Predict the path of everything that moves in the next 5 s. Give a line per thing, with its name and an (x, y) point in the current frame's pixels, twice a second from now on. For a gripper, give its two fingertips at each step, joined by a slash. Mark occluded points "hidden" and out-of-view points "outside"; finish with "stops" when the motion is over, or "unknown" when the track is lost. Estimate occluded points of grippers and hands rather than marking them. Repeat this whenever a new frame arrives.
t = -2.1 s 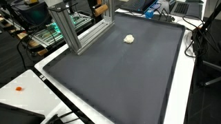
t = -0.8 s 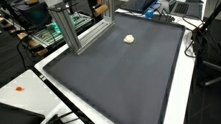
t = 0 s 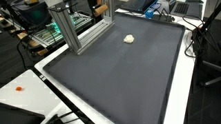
wooden roller with handle: (100, 5) (101, 5) (101, 5) (101, 4) (109, 1) (121, 0) (124, 0) (129, 5) (133, 16) (133, 26) (132, 29)
black robot gripper: outside outside outside outside outside outside outside outside (131, 7)/(134, 3) (131, 14)/(134, 10) (129, 18)/(133, 14)

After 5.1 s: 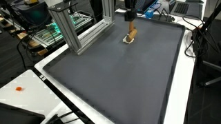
wooden roller with handle: (131, 30) (130, 29) (128, 29) (127, 29) (125, 30) (126, 30) (127, 30) (129, 30) (133, 30) stops
black robot gripper: (129, 19)/(133, 14) (127, 18)/(131, 14) (126, 18)/(130, 14) (125, 19)/(128, 15) (123, 19)/(127, 15) (124, 19)/(128, 15) (125, 19)/(128, 15) (126, 19)/(130, 15) (129, 20)/(133, 15) stops

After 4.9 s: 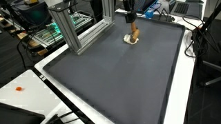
wooden roller with handle: (134, 30) (132, 30) (128, 30) (126, 30) (125, 30) (126, 30) (127, 30) (130, 31) (131, 32) stops
black robot gripper: (129, 20)/(133, 16) (129, 20)/(132, 16) (125, 19)/(128, 15) (123, 19)/(126, 15) (122, 19)/(126, 15) (122, 19)/(127, 15) (122, 19)/(129, 16) (123, 20)/(132, 17) (124, 21)/(133, 18) stops

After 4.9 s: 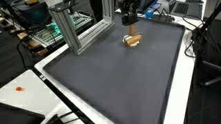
wooden roller with handle: (132, 34) (130, 33) (127, 31) (124, 30) (121, 29) (118, 28) (116, 25) (112, 16) (108, 8) (106, 4) (104, 4)
black robot gripper: (126, 22)/(135, 19) (124, 21)/(132, 18) (122, 20)/(129, 17) (120, 20)/(126, 16) (117, 18)/(123, 15) (114, 17)/(120, 14) (111, 13)/(117, 9) outside outside outside outside

